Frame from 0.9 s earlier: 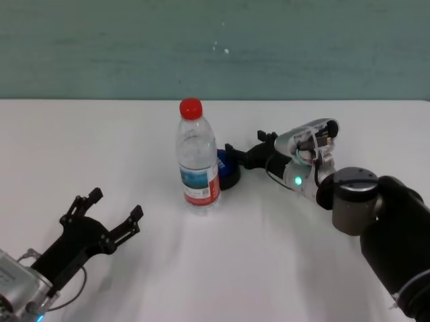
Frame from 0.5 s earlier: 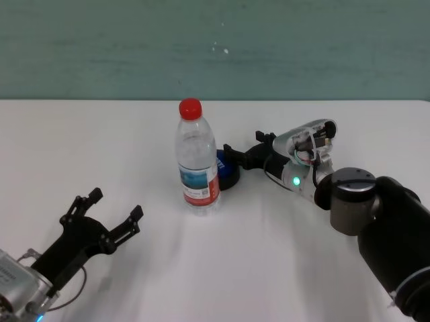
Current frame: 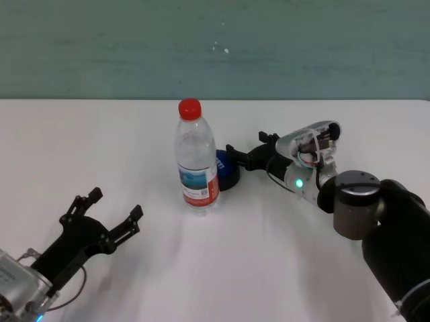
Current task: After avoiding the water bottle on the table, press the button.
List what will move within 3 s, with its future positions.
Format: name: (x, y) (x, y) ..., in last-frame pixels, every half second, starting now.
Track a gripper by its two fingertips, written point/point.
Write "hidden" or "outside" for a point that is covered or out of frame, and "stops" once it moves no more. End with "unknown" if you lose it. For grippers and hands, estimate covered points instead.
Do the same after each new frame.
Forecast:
robot's right gripper: (224, 142)/(255, 131) (230, 136)/(263, 125) (239, 134)/(274, 122) (246, 138)/(283, 126) (250, 149)/(290, 137) (251, 161)/(292, 149) (248, 166)/(290, 154)

